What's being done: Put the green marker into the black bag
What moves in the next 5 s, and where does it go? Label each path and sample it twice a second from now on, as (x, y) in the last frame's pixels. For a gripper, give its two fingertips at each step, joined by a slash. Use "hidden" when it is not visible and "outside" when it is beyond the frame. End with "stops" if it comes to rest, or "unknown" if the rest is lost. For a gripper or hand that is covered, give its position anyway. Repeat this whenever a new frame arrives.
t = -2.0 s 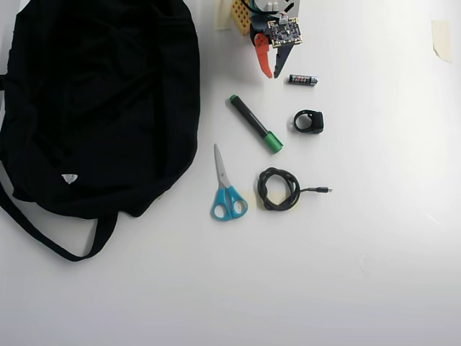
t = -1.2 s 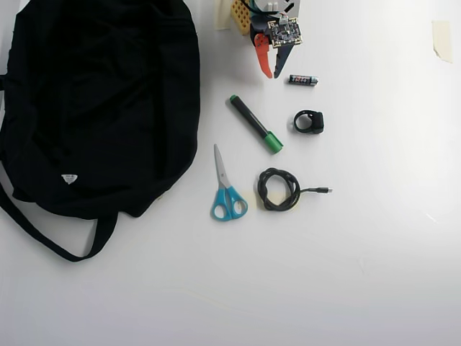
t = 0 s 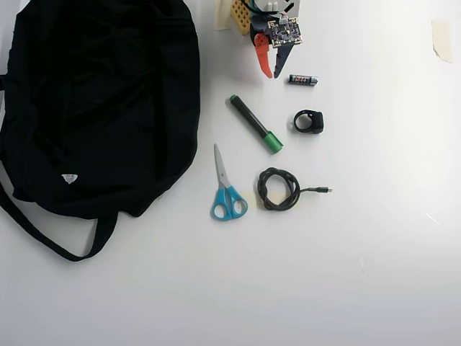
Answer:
gripper: (278, 79)/(278, 79) (280, 84)/(280, 84) (301, 127)/(301, 127) (303, 183)/(299, 184) (304, 196)/(297, 197) (305, 196)/(297, 197) (301, 193)/(294, 194) (287, 147)/(281, 150) (282, 117)/(276, 121) stops

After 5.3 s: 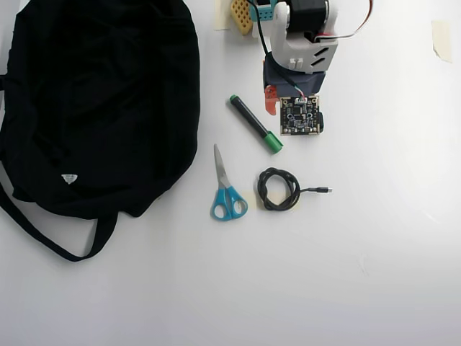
gripper: (291, 115)/(286, 119) (291, 98)/(287, 103) (273, 101)/(269, 106) (267, 112)/(263, 116) (258, 112)/(254, 116) (255, 109)/(247, 119) (259, 109)/(245, 128) (268, 107)/(254, 127) (268, 111)/(254, 130) (268, 113)/(254, 133) (268, 117)/(254, 136)

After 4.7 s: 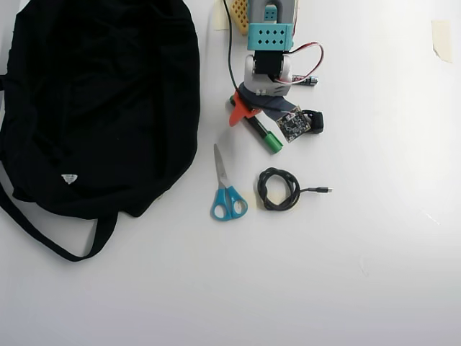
green marker: (256, 124) (256, 124) (260, 120) (260, 120) (261, 120) (264, 120) (263, 115) (259, 112) (244, 110) (169, 92) (102, 75)
gripper: (268, 112)/(254, 131) (268, 117)/(255, 135) (268, 118)/(266, 121) (268, 119)/(266, 123) (269, 117)/(266, 121) (271, 122)/(268, 126) (272, 117)/(269, 120) (272, 116)/(267, 119) (257, 118)/(252, 119) (201, 112)/(196, 112) (119, 105)/(115, 103)

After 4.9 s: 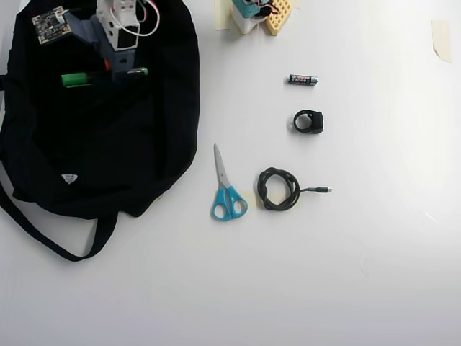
green marker: (104, 76) (97, 71) (92, 68) stops
gripper: (135, 110)/(131, 108) (120, 98)/(109, 91) (276, 136)/(265, 139) (293, 106)/(293, 106) (286, 78)/(286, 78) (282, 72)/(282, 72) (278, 78)/(278, 78) (276, 80)/(276, 80) stops

